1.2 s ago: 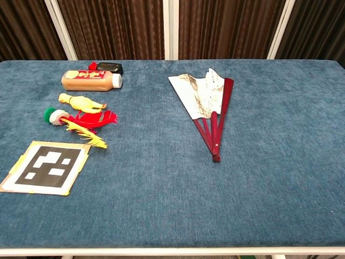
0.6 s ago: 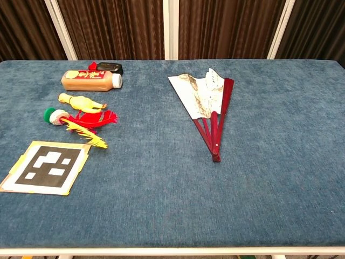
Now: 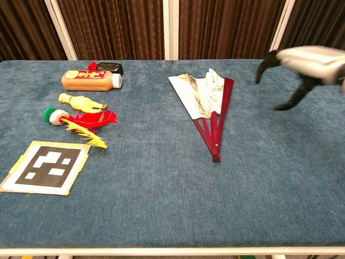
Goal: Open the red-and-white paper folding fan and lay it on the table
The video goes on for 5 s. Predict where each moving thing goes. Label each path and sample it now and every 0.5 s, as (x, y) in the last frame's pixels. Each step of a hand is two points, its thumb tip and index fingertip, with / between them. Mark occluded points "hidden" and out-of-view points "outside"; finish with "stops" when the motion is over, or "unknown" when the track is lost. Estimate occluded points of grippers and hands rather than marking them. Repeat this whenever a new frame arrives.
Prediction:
red-and-white paper folding fan: (205, 104) (205, 104) (202, 104) (200, 101) (202, 81) (198, 57) (194, 44) (192, 39) (181, 43) (173, 38) (163, 39)
left robot hand: outside outside outside outside outside outside outside (60, 46)/(72, 8) (104, 50)/(118, 16) (121, 63)/(123, 31) (132, 56)/(126, 36)
right robot hand: (275, 108)/(257, 83) (236, 112)/(224, 95) (224, 113)/(214, 101) (221, 105)/(213, 96) (216, 81)/(212, 73) (208, 56)/(207, 46) (200, 34)/(198, 24) (189, 16)/(188, 7) (174, 11)/(175, 3) (164, 8)/(166, 2) (154, 12)/(158, 4)

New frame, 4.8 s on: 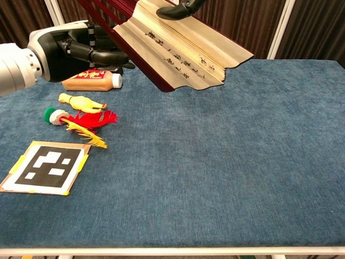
red-and-white paper folding fan: (167, 39) (158, 39) (153, 40) (152, 42) (154, 41) (160, 39) (170, 37) (178, 50) (184, 61) (201, 82) (217, 105)
left robot hand: (128, 58)/(127, 33) (137, 53)/(125, 40) (137, 48)/(124, 41) (119, 59)/(104, 44) (93, 62)/(79, 43) (74, 56)/(65, 40) (67, 51)/(58, 37) (73, 59)/(67, 45) (81, 78)/(79, 53) (85, 91)/(97, 36) (77, 83)/(87, 23)
right robot hand: (157, 12)/(161, 4) (149, 12)/(153, 4) (146, 11)/(150, 3) (166, 11)/(168, 3) (193, 12)/(192, 4) (216, 19)/(213, 8) (229, 25)/(223, 14) (237, 45)/(229, 34) (244, 58)/(237, 48) (254, 84)/(250, 76) (293, 133)/(253, 94)

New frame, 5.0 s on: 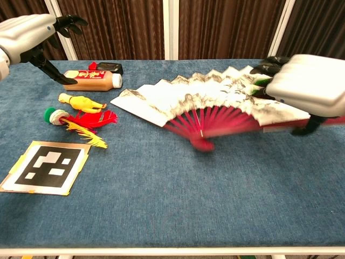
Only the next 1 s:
red-and-white paper folding fan: (217, 105) (220, 115) (220, 115)
left robot hand: (77, 83)/(87, 23) (48, 69)/(51, 4) outside
right robot hand: (293, 133)/(253, 94) (318, 127)/(266, 71) outside

